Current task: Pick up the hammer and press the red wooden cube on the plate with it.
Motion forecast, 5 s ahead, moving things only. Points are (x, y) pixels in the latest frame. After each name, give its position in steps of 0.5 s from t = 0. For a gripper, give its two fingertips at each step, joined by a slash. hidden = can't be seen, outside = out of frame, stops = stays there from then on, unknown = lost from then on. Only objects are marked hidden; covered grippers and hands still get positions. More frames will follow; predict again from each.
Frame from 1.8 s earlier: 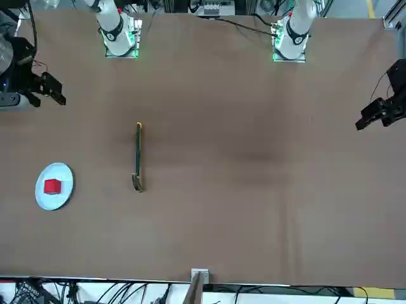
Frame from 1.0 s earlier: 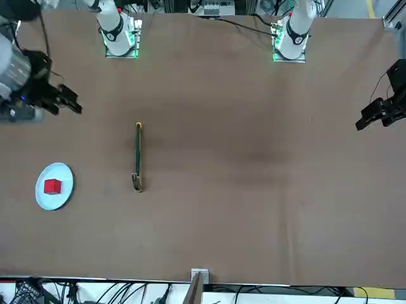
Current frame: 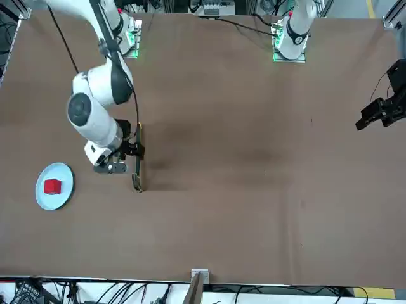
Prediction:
green-handled claw hammer: (138, 158) (138, 158) (138, 158) (138, 158) (136, 159) (111, 157) (71, 151) (48, 148) (48, 154) (48, 156) (51, 154)
left gripper: (143, 158)/(125, 158) (144, 165)/(128, 165) (145, 170)/(131, 169) (145, 172)/(132, 170) (139, 173)/(132, 172) (112, 173)/(104, 171) (72, 168)/(64, 166) (49, 165)/(40, 163) (48, 169)/(39, 167) (48, 171)/(39, 168) (51, 169)/(42, 167)

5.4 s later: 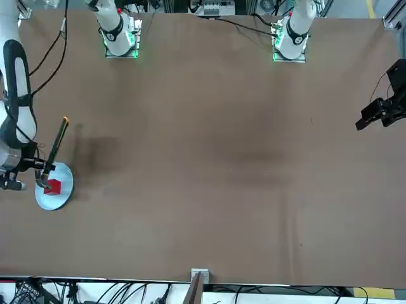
green-handled claw hammer: (53, 154) (53, 154) (52, 154) (59, 153) (95, 152) (128, 156) (140, 158) stops
left gripper: (54, 169)/(45, 167) (53, 169)/(44, 168) (53, 170)/(44, 168) (61, 169)/(51, 168) (97, 168)/(89, 168) (131, 171)/(123, 170) (143, 172)/(135, 171) (142, 171)/(134, 171) (142, 171)/(134, 171) (142, 173)/(130, 172) (129, 164)/(113, 164)

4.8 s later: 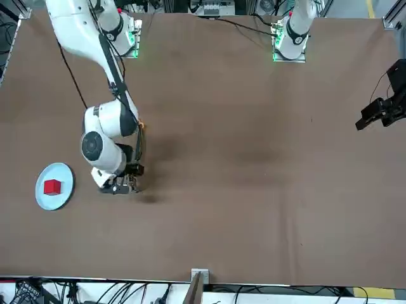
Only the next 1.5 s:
left gripper: (142, 174)/(128, 174) (117, 154)/(98, 154) (91, 133)/(69, 134) (72, 118)/(47, 119)

